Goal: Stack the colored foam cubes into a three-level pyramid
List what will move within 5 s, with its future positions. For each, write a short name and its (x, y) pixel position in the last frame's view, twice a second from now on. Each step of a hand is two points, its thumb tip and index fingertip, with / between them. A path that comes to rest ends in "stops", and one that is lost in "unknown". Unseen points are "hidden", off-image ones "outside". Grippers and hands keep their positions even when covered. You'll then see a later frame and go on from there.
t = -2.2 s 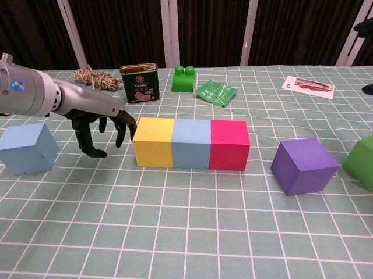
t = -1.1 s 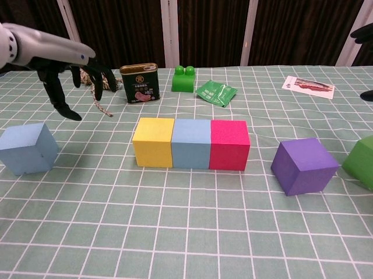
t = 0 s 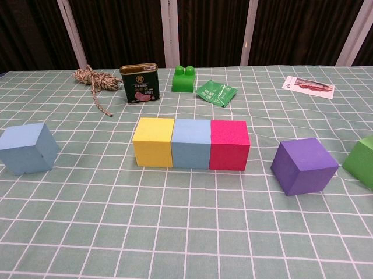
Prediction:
green foam cube: (372, 163) (372, 163) (372, 163) (372, 164) (371, 149) (367, 134) (364, 128) (360, 133) stops
right robot hand: outside (372, 163)/(369, 102) (372, 171)/(359, 120) (372, 170)/(356, 119) (372, 152)/(360, 104) (371, 137)/(365, 93) (366, 131)/(365, 90) (369, 136)/(366, 95) (369, 136)/(356, 93) (372, 137)/(357, 92) (372, 138)/(353, 93)

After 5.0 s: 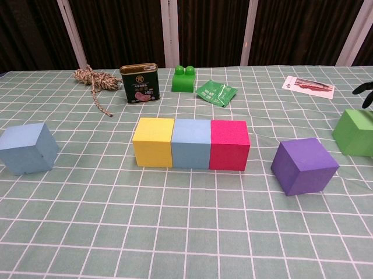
green foam cube: (360, 133) (360, 133) (360, 133) (360, 133) (355, 110) (328, 82) (287, 74) (243, 96) (229, 100) (219, 102) (209, 110)
right robot hand: (372, 138)/(353, 93) (372, 138)/(347, 95) (372, 137)/(343, 94) (369, 136)/(341, 92) (365, 112)/(336, 66) (335, 85)/(302, 31) (292, 76)/(264, 23) (243, 97)/(220, 44) (226, 101)/(210, 52) (214, 103)/(201, 56) (204, 111)/(194, 64)

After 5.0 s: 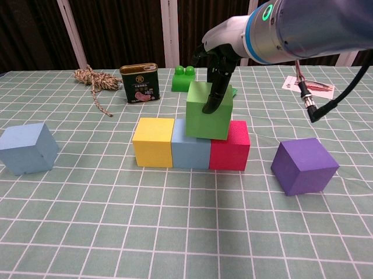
right robot hand: (204, 111)/(194, 64) (202, 112)/(193, 64) (202, 109)/(189, 62) (206, 111)/(193, 64) (207, 114)/(195, 66) (206, 115)/(194, 67) (208, 116)/(195, 69) (209, 116)/(196, 69) (208, 117)/(195, 70) (209, 119)/(194, 72) (211, 123)/(194, 76)

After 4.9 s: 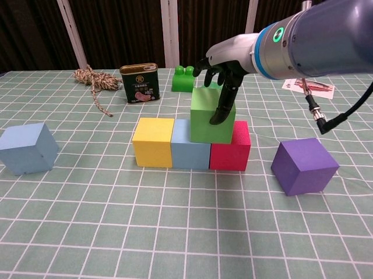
left robot hand: outside outside outside outside outside (1, 135)/(12, 68) (6, 146)/(15, 82) (18, 151)/(27, 92) (22, 154)/(33, 100) (20, 153)/(32, 101) (26, 153)/(38, 101)
right robot hand: (211, 122)/(194, 76) (212, 124)/(193, 77) (249, 117)/(226, 67) (325, 113)/(300, 59) outside outside outside outside outside outside outside

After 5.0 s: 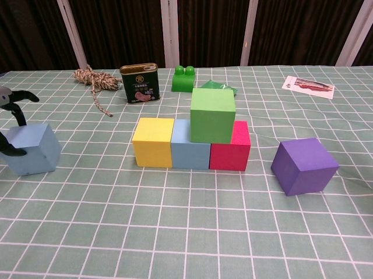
light blue foam cube: (31, 149) (54, 115) (100, 91) (133, 94) (147, 100) (159, 106) (165, 111) (167, 112) stops
left robot hand: (26, 153)/(38, 101) (44, 119)/(64, 63) (91, 91)/(115, 37) (128, 94)/(148, 44) (144, 99)/(165, 50) (158, 105)/(178, 58) (164, 110)/(184, 65) (166, 111)/(185, 66) (167, 112)/(186, 66) (170, 112)/(188, 66) (170, 113)/(188, 67)

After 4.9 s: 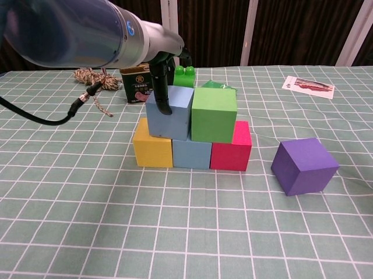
left robot hand: (170, 113)/(188, 67) (170, 113)/(187, 67) (169, 113)/(186, 67) (168, 113)/(186, 67) (168, 113)/(186, 67) (165, 115)/(185, 67) (162, 106)/(183, 53) (135, 80)/(152, 24) outside outside outside
right robot hand: outside outside outside (372, 128)/(370, 65) (372, 128)/(370, 66) (372, 130)/(370, 67) (372, 131)/(370, 68) (372, 131)/(371, 68) (372, 139)/(360, 75) (372, 153)/(350, 88) (361, 181)/(322, 112)

